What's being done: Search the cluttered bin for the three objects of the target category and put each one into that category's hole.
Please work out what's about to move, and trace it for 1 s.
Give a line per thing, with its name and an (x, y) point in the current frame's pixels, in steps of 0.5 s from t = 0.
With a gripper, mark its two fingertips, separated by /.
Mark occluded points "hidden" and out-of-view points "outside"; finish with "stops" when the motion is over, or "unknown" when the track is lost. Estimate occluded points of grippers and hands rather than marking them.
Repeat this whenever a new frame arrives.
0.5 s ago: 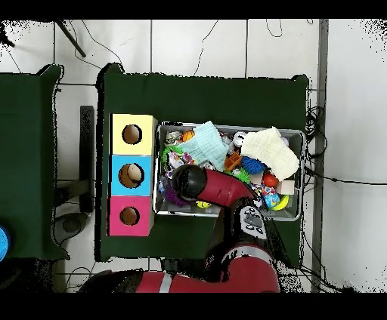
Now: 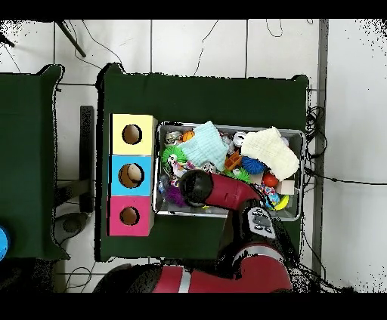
gripper: (201, 186)/(201, 186) (207, 190)/(207, 190) (216, 191)/(216, 191)

